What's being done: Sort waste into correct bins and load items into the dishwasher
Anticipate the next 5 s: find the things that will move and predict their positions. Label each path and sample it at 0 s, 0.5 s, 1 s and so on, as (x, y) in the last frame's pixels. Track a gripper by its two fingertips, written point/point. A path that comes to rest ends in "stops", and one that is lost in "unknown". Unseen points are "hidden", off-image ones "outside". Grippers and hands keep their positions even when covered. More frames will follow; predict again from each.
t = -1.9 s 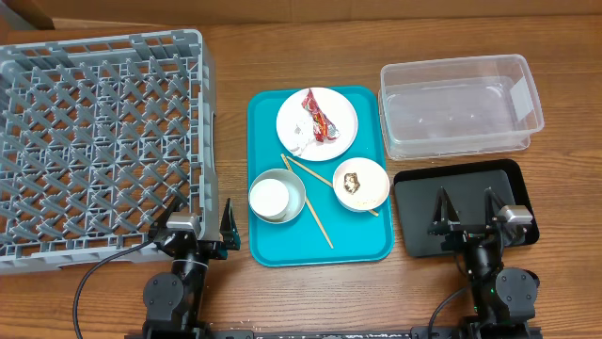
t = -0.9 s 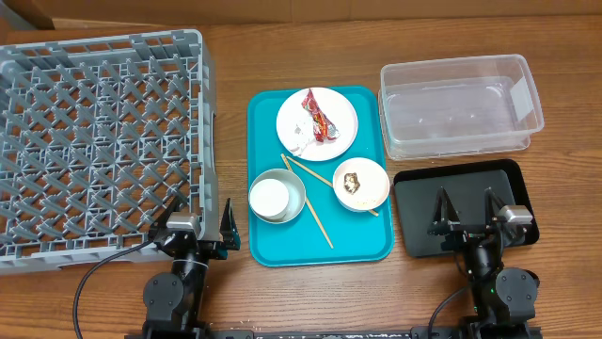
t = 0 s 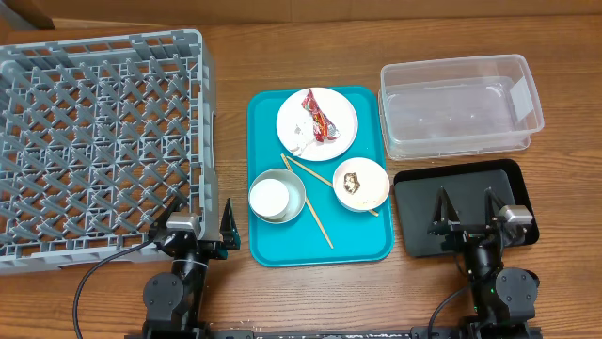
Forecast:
red wrapper: (319, 118) (319, 118) (319, 118) (319, 118) (319, 118) (319, 118) (319, 118) hidden (404, 40) hidden (449, 131)
crumpled white napkin: (302, 135) (302, 135) (302, 135) (302, 135) (302, 135) hidden hidden hidden (381, 62) (417, 96) (411, 118)
robot's left gripper: (180, 198)/(229, 200) (180, 201)/(229, 202) (171, 214)/(222, 213) (167, 205)/(220, 203) stops
robot's right gripper: (441, 189)/(487, 190) (439, 190)/(484, 191) (448, 178)/(496, 181) (432, 147)/(484, 150) (384, 128)/(428, 122) (304, 135)/(346, 116) (291, 136)/(330, 122) (308, 139)/(315, 137) (343, 98)/(343, 97) (425, 96)/(430, 99) (420, 94)/(437, 100)

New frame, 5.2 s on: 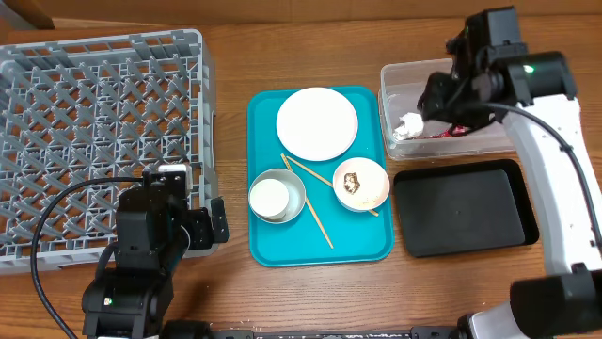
pink bowl: (361, 185) (361, 185) (361, 185) (361, 185) (361, 185) (368, 191) (391, 170) (424, 180) (430, 190) (450, 172) (483, 174)
brown food scrap: (352, 183) (352, 183) hidden hidden hidden hidden hidden (426, 179) hidden (455, 211) (455, 211)
white rice: (363, 187) (363, 187) (363, 187) (363, 187) (363, 187) (370, 194) (395, 176) (433, 189) (449, 214) (440, 212) (454, 208)
robot's right gripper: (418, 110)/(437, 113) (342, 170)/(364, 162) (335, 192)/(350, 186) (331, 197)/(342, 193) (334, 200)/(337, 199) (342, 197)/(343, 197) (378, 152)/(378, 152) (416, 170)/(416, 170) (434, 174)/(434, 174) (463, 159)/(463, 159) (500, 161)/(500, 161)

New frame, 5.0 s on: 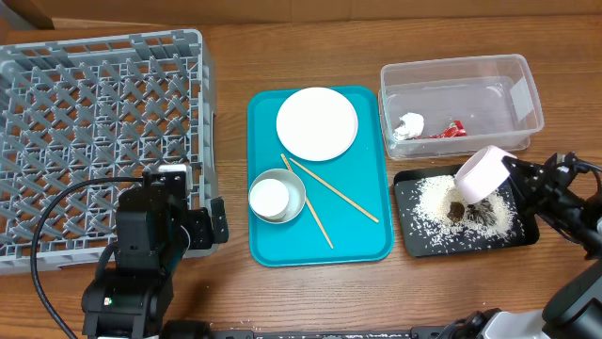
pink bowl: (483, 174) (463, 190) (451, 200) (448, 211) (446, 219) (446, 217) (446, 217) (447, 218) (449, 220) (451, 212) (450, 186)
brown food scrap: (455, 211) hidden hidden hidden hidden (477, 216) stops
robot's right gripper: (500, 161)/(500, 161) (481, 170)/(481, 170) (450, 175)/(450, 175) (436, 174)/(437, 174) (438, 165)/(438, 165) (438, 183)/(444, 186) (415, 193)/(431, 197) (417, 208)/(425, 211) (420, 210)/(422, 211) (423, 213)/(423, 213) (428, 175)/(428, 175)

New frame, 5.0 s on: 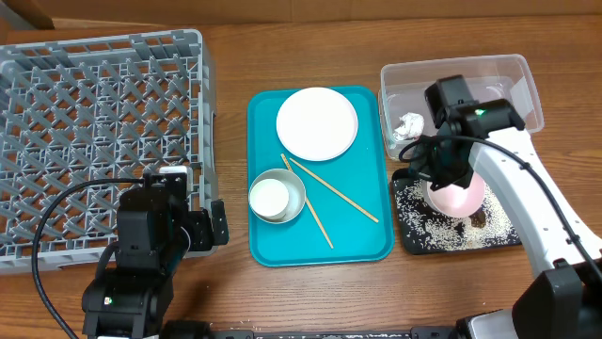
pink bowl: (453, 187) (400, 162) (347, 136) (313, 147) (313, 131) (319, 108) (308, 127) stops
robot's right gripper: (428, 177)/(428, 177) (385, 159)/(385, 159) (333, 144)/(334, 144) (309, 161)/(309, 160) (323, 133)/(323, 133) (313, 118)/(313, 117) (303, 146)/(309, 142) (310, 137)/(332, 125) (283, 182)/(303, 173) (287, 190)/(305, 185) (279, 202)/(288, 199)

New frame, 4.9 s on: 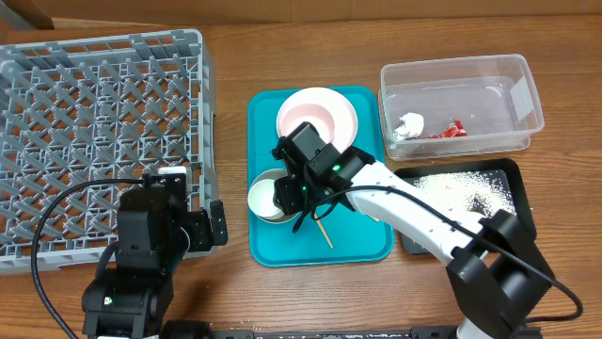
white cup: (268, 199) (303, 157) (314, 139) (301, 142) (295, 147) (290, 148) (274, 146) (232, 154) (149, 160) hidden (126, 199)
robot's left gripper: (168, 207)/(220, 204) (170, 206)/(222, 202) (230, 167)/(270, 173) (284, 138)/(301, 167) (303, 137)/(313, 175) (306, 143)/(312, 171) (295, 145)/(305, 164) (227, 164)/(246, 163) (99, 200)/(129, 180) (109, 210)/(136, 192) (108, 193)/(149, 165)
robot's right gripper: (277, 201)/(290, 197) (309, 175)/(309, 175) (348, 135)/(349, 135) (325, 144)/(325, 144) (316, 153)/(316, 153) (316, 154)/(316, 154) (331, 158)/(338, 160) (423, 153)/(444, 160) (470, 152)/(492, 161) stops

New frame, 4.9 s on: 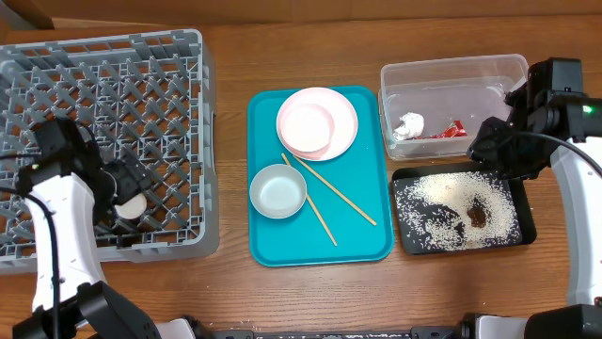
grey bowl: (278, 191) (278, 191) (278, 191) (276, 187) (270, 174) (223, 149) (177, 124) (161, 127) (144, 146) (137, 153) (134, 155)
robot's left gripper: (106, 208)/(146, 179) (204, 160)/(250, 158) (272, 186)/(309, 196) (300, 200)/(300, 201) (300, 174)/(300, 174) (206, 125)/(206, 125) (181, 123)/(181, 123) (166, 131)/(166, 131) (136, 164)/(146, 149) (127, 152)/(145, 137) (224, 113)/(265, 124)
robot's right gripper: (469, 154)/(491, 163) (469, 154)/(492, 163) (468, 154)/(492, 164) (468, 155)/(492, 165) (468, 156)/(492, 166) (468, 156)/(492, 166) (468, 156)/(492, 166) (468, 157)/(492, 166) (468, 157)/(492, 167) (464, 157)/(496, 170) (457, 154)/(503, 173)

